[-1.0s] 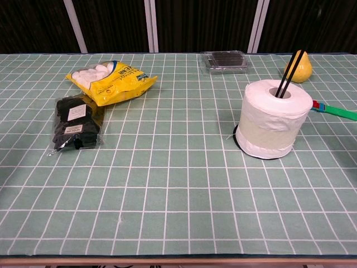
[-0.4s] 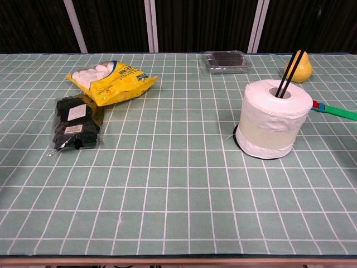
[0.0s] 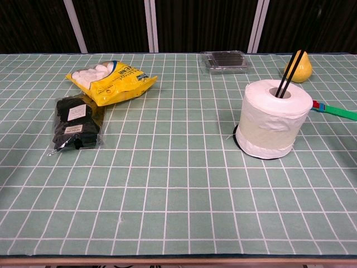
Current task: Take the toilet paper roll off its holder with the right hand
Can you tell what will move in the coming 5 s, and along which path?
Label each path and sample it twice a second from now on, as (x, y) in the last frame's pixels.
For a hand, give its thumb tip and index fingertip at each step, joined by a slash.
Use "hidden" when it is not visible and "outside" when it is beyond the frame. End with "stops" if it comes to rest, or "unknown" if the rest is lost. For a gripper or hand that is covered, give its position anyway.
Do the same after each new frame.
white toilet paper roll: (272, 118) (272, 118) (272, 118) (272, 118) (272, 118) (269, 118) (265, 116) (269, 96) (297, 41) (317, 6) hidden
black wire roll holder: (276, 107) (276, 107) (276, 107) (276, 107) (276, 107) (276, 107) (270, 104) (268, 101) (272, 92) stops
black right robot hand: outside outside (336, 135)/(341, 91) (298, 135)/(310, 94) (275, 128)/(291, 88) (263, 130)/(281, 89) (257, 123)/(273, 89) (262, 102)/(280, 70) (292, 45)/(311, 16) outside outside

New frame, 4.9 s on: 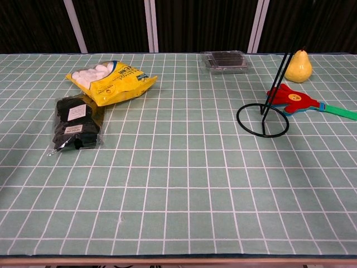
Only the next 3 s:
white toilet paper roll: hidden hidden (356, 84) (323, 114) (297, 135) (289, 141) (290, 144)
black right robot hand: outside outside outside outside (301, 145)/(310, 98) (306, 141)/(308, 90) (324, 132)/(321, 80)

